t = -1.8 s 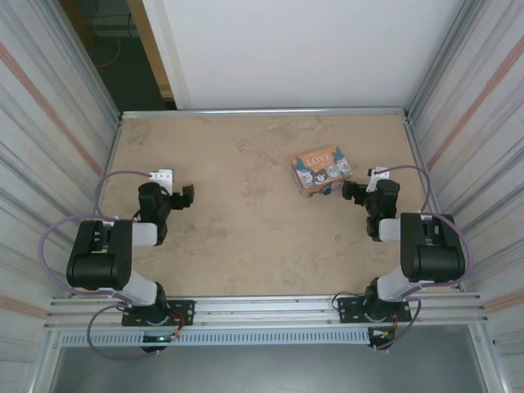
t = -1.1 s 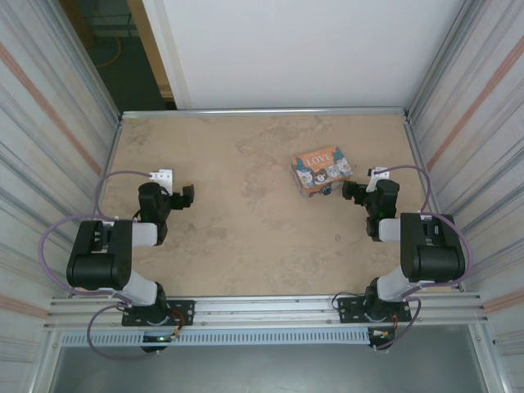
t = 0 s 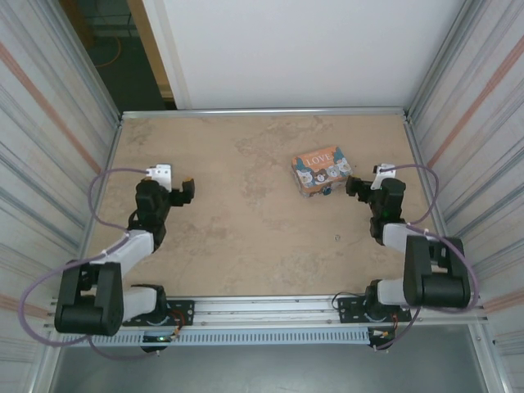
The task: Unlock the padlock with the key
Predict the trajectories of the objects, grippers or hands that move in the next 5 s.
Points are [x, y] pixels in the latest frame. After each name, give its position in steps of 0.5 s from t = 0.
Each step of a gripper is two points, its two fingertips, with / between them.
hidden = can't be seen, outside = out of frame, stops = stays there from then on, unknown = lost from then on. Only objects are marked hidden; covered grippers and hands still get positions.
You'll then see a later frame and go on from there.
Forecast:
orange LOVE tin box: [322, 171] [322, 171] [322, 171] [322, 171] [321, 171] [318, 174] [298, 188] [277, 196] [274, 197] stops
small blue padlock: [327, 191] [327, 191] [327, 191] [327, 191] [326, 191] [319, 195] [299, 210] [272, 218] [267, 218] stops
robot's left gripper: [159, 177]/[187, 179] [179, 188]/[202, 183] [241, 194]/[262, 191] [277, 189]/[298, 186] [292, 184]/[312, 182] [294, 189]/[314, 187] [274, 201]/[295, 199] [250, 199]/[272, 196] [240, 197]/[261, 192] [225, 194]/[247, 192] [205, 228]/[227, 225]
robot's right gripper: [354, 176]/[382, 179] [354, 175]/[380, 181] [349, 177]/[370, 188] [346, 160]/[364, 171] [334, 160]/[351, 168] [326, 168]/[343, 175] [307, 189]/[325, 192] [282, 212]/[301, 210] [274, 220]/[295, 218] [309, 216]/[335, 217] [332, 227]/[355, 235]

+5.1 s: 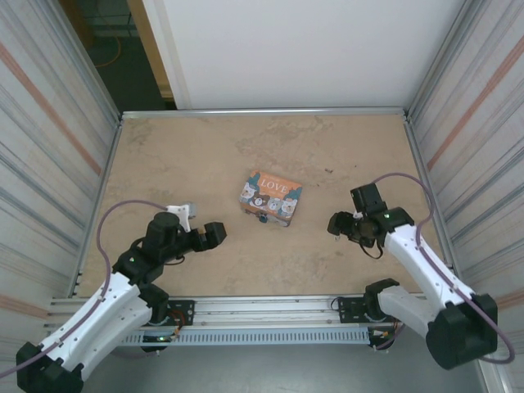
small silver key: [337, 237] [337, 237] [336, 237] [335, 237] [328, 233] [315, 226] [303, 219] [296, 217] [290, 219] [287, 219] [285, 217]
robot's left gripper: [204, 232]/[226, 229] [204, 234]/[225, 231] [205, 235]/[226, 231] [205, 235]/[226, 231] [205, 235]/[226, 231] [210, 233]/[228, 227] [226, 222]/[236, 219] [252, 218]/[261, 215] [272, 219]/[279, 216] [279, 222]/[286, 219] [282, 223]/[285, 221]
robot's right gripper: [333, 228]/[354, 235] [333, 232]/[347, 236] [333, 235]/[342, 238] [335, 235]/[339, 237] [336, 237]/[336, 238] [323, 227]/[323, 228] [308, 213]/[308, 213] [301, 212]/[302, 212] [293, 214]/[294, 214] [290, 214]/[290, 214] [289, 212]/[289, 212]

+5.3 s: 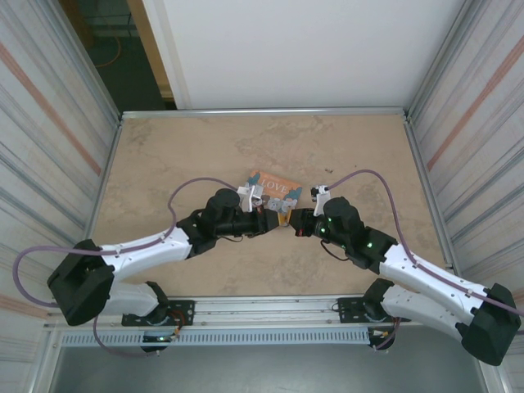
small silver key: [285, 218] [266, 215] [258, 224] [259, 228] [258, 228] [257, 228] hidden [227, 223] [227, 222] [228, 222] [229, 217]
robot's left gripper: [284, 221]/[284, 221] [259, 210]/[259, 210] [254, 226]/[254, 226] [255, 230]/[255, 230] [254, 231]/[254, 231] [252, 223]/[253, 232] [220, 207]/[227, 203] [225, 224]/[227, 208] [230, 224]/[231, 214] [231, 219]/[231, 217] [231, 217]/[231, 217]
robot's right gripper: [289, 212]/[289, 212] [295, 211]/[307, 208] [280, 228]/[289, 214] [262, 232]/[266, 223] [260, 230]/[261, 229] [261, 228]/[261, 228] [263, 219]/[263, 218] [249, 219]/[249, 218] [237, 220]/[237, 220] [236, 221]/[236, 220] [236, 225]/[237, 219]

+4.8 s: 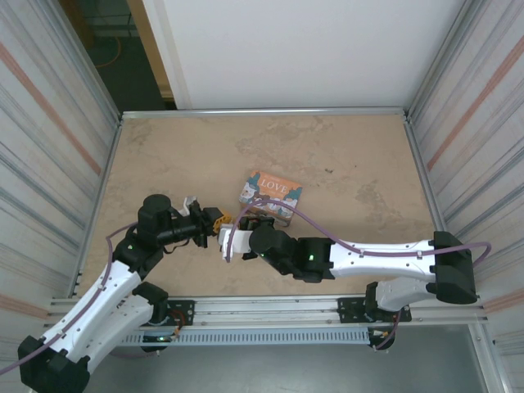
small silver key: [228, 222] [229, 210] [231, 209] [232, 208] [232, 208] [232, 208] [251, 211] [271, 205] [279, 201] [278, 203] [275, 207]
robot's left gripper: [231, 218]/[231, 218] [227, 203]/[227, 203] [231, 199]/[231, 199] [233, 198]/[233, 198] [233, 198]/[233, 198] [232, 198]/[233, 198] [221, 192]/[230, 204] [220, 220]/[235, 225] [232, 223]/[248, 229] [243, 221]/[258, 228] [247, 219]/[261, 226]
robot's right gripper: [236, 221]/[236, 220] [242, 224]/[249, 208] [256, 219]/[261, 210] [238, 215]/[241, 208] [232, 213]/[233, 209] [232, 211]/[233, 210] [250, 215]/[250, 215] [281, 204]/[281, 203] [278, 203]/[278, 203] [279, 203]/[279, 203] [274, 207]/[274, 207]

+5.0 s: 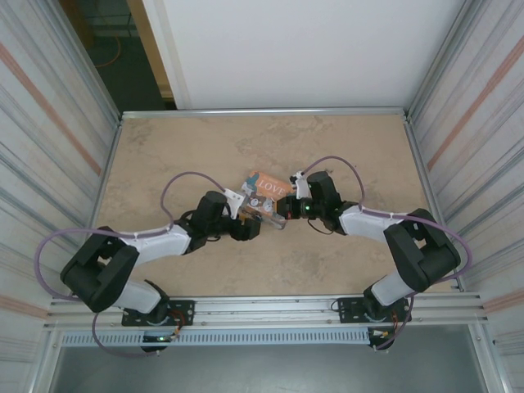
small silver key: [275, 207] [275, 208] [275, 208] [275, 208] [275, 209] [278, 208] [283, 215] [280, 231] [276, 236] [271, 233] [266, 229]
robot's left gripper: [247, 219]/[261, 226] [250, 218]/[261, 223] [252, 217]/[263, 222] [256, 218]/[265, 222] [259, 219]/[266, 222] [260, 219]/[265, 220] [259, 217]/[263, 218] [257, 225]/[261, 224] stops
robot's right gripper: [274, 207]/[274, 207] [273, 208]/[273, 208] [274, 208]/[274, 208] [274, 209]/[274, 209] [274, 209]/[275, 209] [275, 211]/[276, 211] [285, 212]/[285, 212] [286, 238]/[286, 237] [275, 250]/[276, 250] [265, 243]/[265, 243] [268, 235]/[268, 235]

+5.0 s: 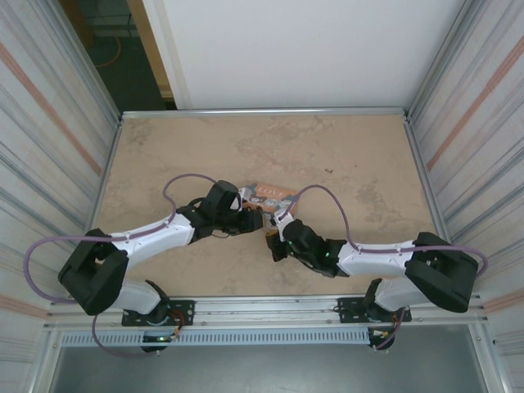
orange LOVE tin box: [269, 207] [269, 207] [269, 207] [269, 207] [268, 207] [267, 206] [266, 204] [264, 200] [265, 195] stops
small blue padlock: [264, 214] [265, 214] [265, 214] [265, 214] [265, 214] [265, 213] [265, 211] [264, 208] [265, 203] [267, 202] [269, 201]
small silver key: [266, 229] [267, 227] [268, 227] [268, 228] [267, 225] [267, 223] [267, 221] [267, 216] [268, 211] [269, 209] [270, 208]
robot's left gripper: [260, 225]/[264, 224] [260, 225]/[264, 224] [260, 225]/[264, 224] [260, 225]/[264, 224] [260, 225]/[265, 224] [260, 225]/[264, 224] [261, 223]/[265, 222] [260, 220]/[264, 219] [260, 215]/[264, 214] [262, 212]/[267, 211] [264, 213]/[268, 212]
robot's right gripper: [268, 235]/[268, 235] [269, 233]/[269, 233] [269, 234]/[270, 234] [271, 235]/[272, 235] [270, 232]/[270, 232] [268, 232]/[269, 231] [267, 229]/[267, 229] [266, 225]/[266, 225] [265, 219]/[266, 218] stops

